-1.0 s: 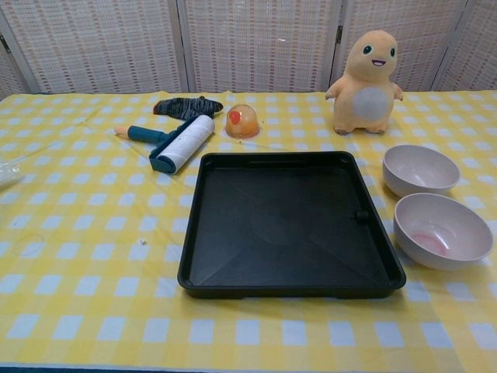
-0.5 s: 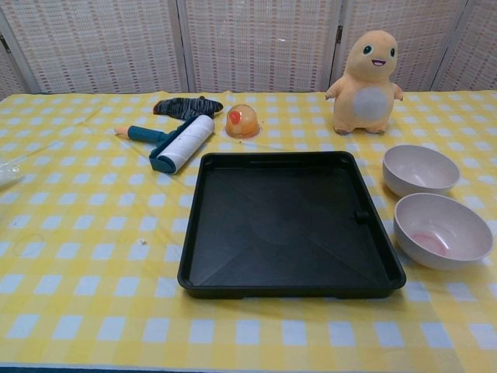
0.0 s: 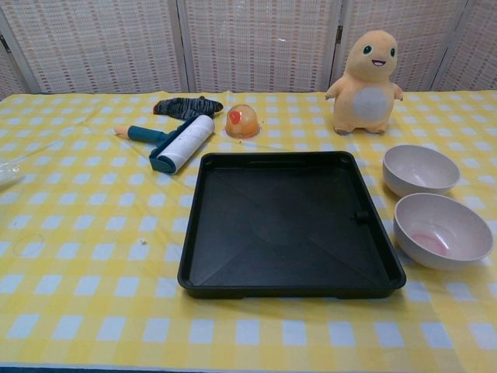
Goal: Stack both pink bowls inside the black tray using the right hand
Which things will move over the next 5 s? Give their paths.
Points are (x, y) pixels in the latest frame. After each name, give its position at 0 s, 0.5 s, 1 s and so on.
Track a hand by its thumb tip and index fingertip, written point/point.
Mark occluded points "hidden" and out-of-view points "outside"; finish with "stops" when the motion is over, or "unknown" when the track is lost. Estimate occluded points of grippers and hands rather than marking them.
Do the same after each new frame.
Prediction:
pink bowl with red stain: (443, 231) (443, 231) (443, 230) (436, 223) (408, 186) (318, 194) (288, 197) stops
five-fingered robot hand: outside (495, 260)/(481, 232) (492, 263)/(462, 245) (467, 254)/(464, 245) (439, 218)/(436, 208) (346, 222)/(342, 211) (323, 221)/(310, 204) (337, 212)/(315, 154) (484, 180)/(450, 114) (482, 203)/(449, 164) (449, 203)/(432, 183)

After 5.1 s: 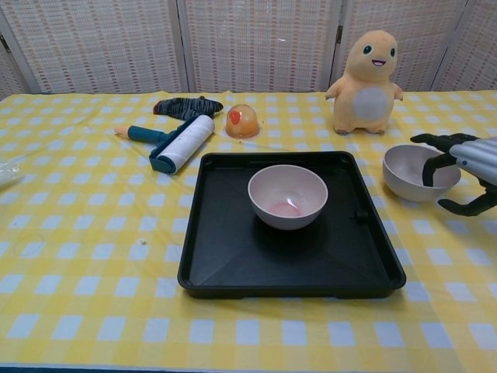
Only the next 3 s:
plain pink bowl: (421, 173) (415, 166) (366, 142) (301, 155) (284, 179) (289, 189) (289, 189)
five-fingered robot hand: (440, 202)/(428, 186) (434, 190)/(430, 176) (389, 170)/(386, 158) (328, 181)/(325, 170) (315, 194)/(302, 184) (339, 193)/(304, 156) (495, 136)/(473, 73)

